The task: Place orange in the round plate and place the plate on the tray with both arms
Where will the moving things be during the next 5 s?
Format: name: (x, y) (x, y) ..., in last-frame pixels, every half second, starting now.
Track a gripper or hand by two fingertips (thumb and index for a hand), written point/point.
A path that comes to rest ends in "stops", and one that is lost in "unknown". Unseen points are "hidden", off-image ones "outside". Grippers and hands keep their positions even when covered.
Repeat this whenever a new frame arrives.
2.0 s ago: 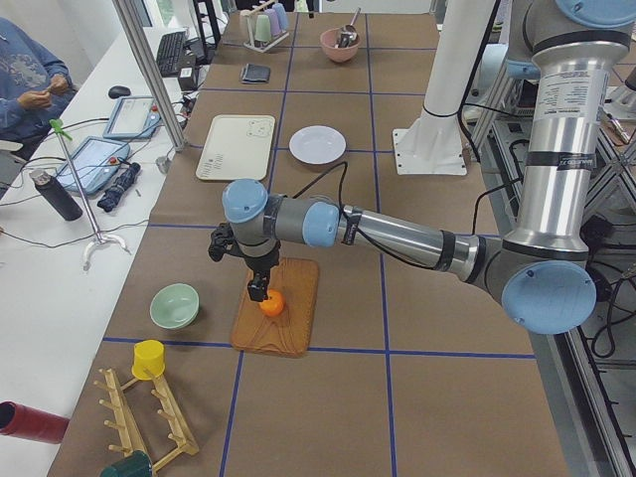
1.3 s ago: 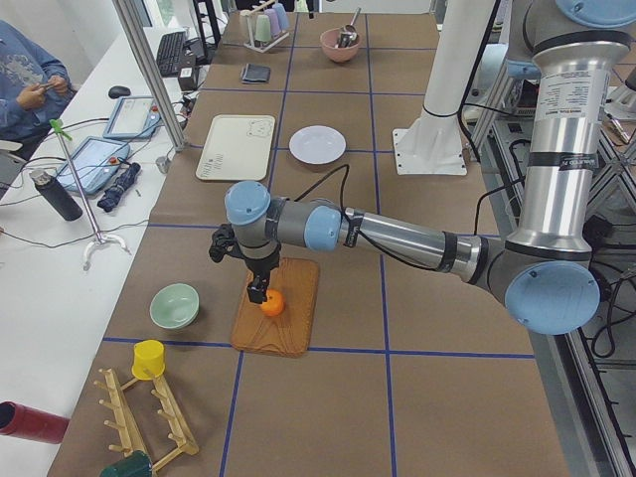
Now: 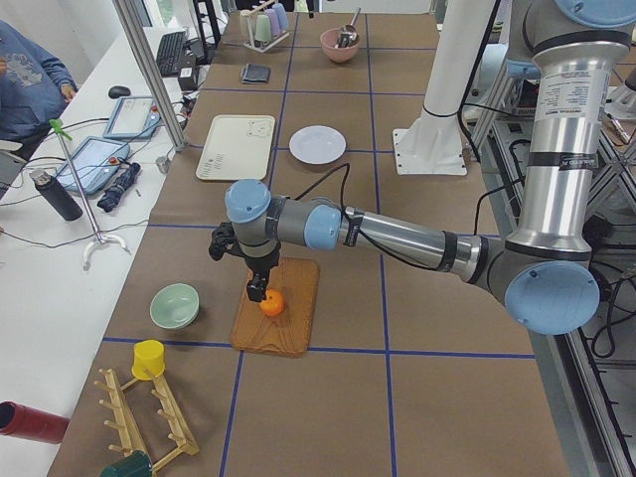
orange: (272, 303) (272, 303) (272, 303) (272, 303) (272, 303) (272, 303) (272, 303) (272, 305) (274, 291) (280, 250) (286, 209)
hand on the left: (4, 59)/(7, 65) outside outside outside (3, 52)/(10, 60) (3, 48)/(11, 62) (3, 45)/(12, 65) (7, 46)/(14, 66) (11, 48)/(16, 66) (12, 51)/(18, 67) (14, 53)/(19, 67)
robot's left gripper: (262, 298)/(274, 267) (260, 295)/(273, 265) (262, 298)/(275, 268) (265, 306)/(278, 278) (264, 310)/(275, 283) (265, 313)/(274, 286) (267, 315)/(276, 288) (267, 321)/(276, 294) (268, 317)/(276, 291) (268, 295)/(273, 275) (283, 228)/(283, 210)

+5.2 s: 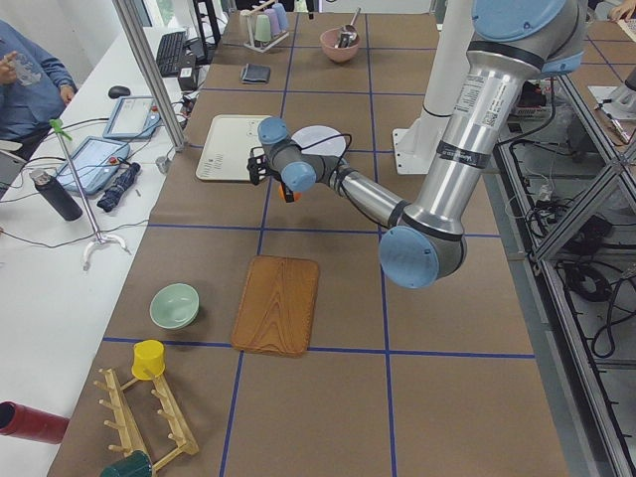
orange: (289, 191) (305, 156) (312, 141) (315, 140) (316, 142) stops
hand on the left: (15, 54)/(20, 68) (16, 54)/(21, 68) (15, 53)/(20, 68) (15, 53)/(19, 68) (14, 52)/(19, 67) (16, 54)/(20, 69) (26, 68)/(30, 80) (36, 81)/(40, 91) (43, 89)/(47, 98) stops
hand on the right: (62, 95)/(68, 103) (62, 95)/(68, 103) (62, 95)/(68, 103) (62, 95)/(68, 103) (62, 95)/(68, 103) (60, 95)/(66, 103) (54, 92)/(60, 100) (48, 89)/(54, 98) stops
robot's left gripper: (291, 202)/(289, 185) (309, 158)/(305, 144) (315, 144)/(312, 133) (318, 146)/(315, 134) (318, 148)/(314, 135) (312, 151)/(309, 135) (302, 171)/(301, 151) (286, 197)/(287, 175) (281, 210)/(283, 186) stops
robot's right gripper: (311, 19)/(309, 11) (311, 21)/(308, 13) (312, 24)/(308, 17) (312, 26)/(308, 19) (311, 28)/(307, 21) (305, 35)/(303, 28) (303, 62)/(305, 56) (306, 81)/(311, 79) (311, 96)/(318, 100) (318, 105)/(326, 114) (319, 112)/(327, 121)

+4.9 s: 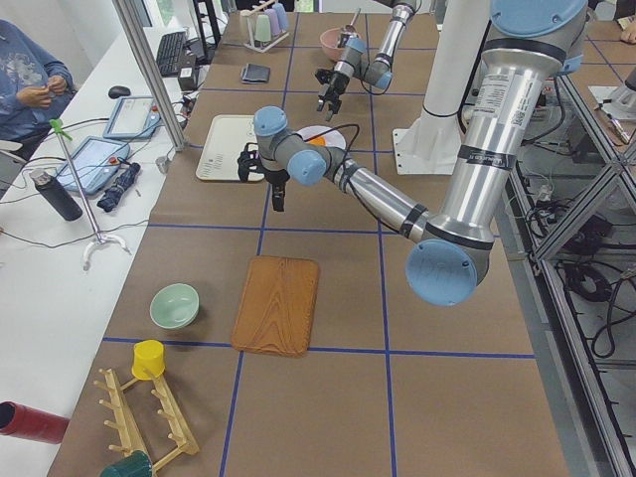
white round plate: (317, 144) (317, 144) (317, 144) (317, 144) (317, 144) (317, 144) (316, 144) (309, 139) (295, 130) (279, 124) (255, 131)
robot's right gripper: (319, 111)/(327, 120) (318, 117)/(326, 125) (319, 119)/(327, 127) (317, 117)/(325, 125) (318, 119)/(327, 127) (317, 124)/(326, 132) (317, 128)/(324, 134) (319, 130)/(320, 130) (312, 117)/(312, 117) (289, 110)/(290, 110) (262, 116)/(263, 117)

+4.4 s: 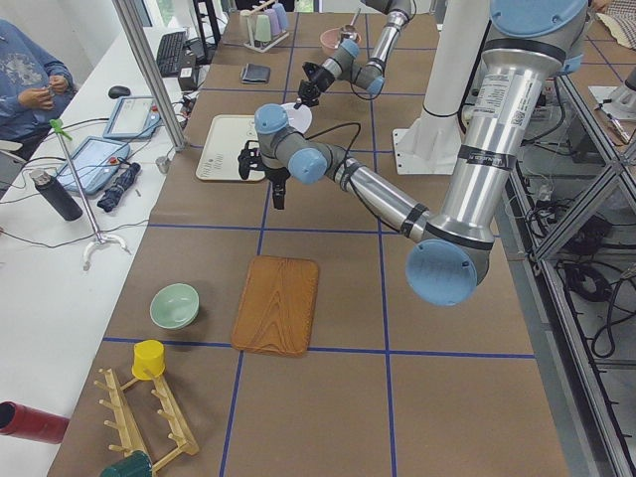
white round plate: (285, 122) (261, 129) (237, 136) (238, 139) stops
robot's left gripper: (281, 209)/(283, 185) (283, 208)/(285, 184) (292, 210)/(293, 186) (293, 212)/(295, 187) (293, 210)/(294, 186) (293, 212)/(294, 187) (293, 216)/(295, 192) (288, 223)/(291, 198) (279, 245)/(285, 219) (272, 264)/(283, 238) (272, 273)/(283, 247)
robot's right gripper: (296, 109)/(297, 110) (268, 113)/(268, 114) (254, 123)/(255, 124) (252, 122)/(259, 128) (274, 107)/(286, 120) (297, 91)/(307, 102) (294, 68)/(302, 73) (286, 35)/(291, 38) (287, 30)/(289, 30) (288, 28)/(289, 25) (291, 26)/(290, 19)

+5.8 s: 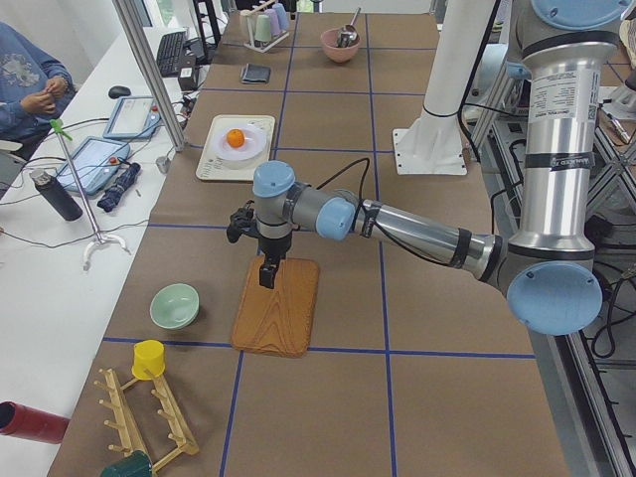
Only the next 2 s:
robot's left gripper: (270, 287)/(281, 260) (269, 282)/(279, 255) (270, 279)/(279, 253) (270, 277)/(279, 250) (268, 263)/(277, 236)

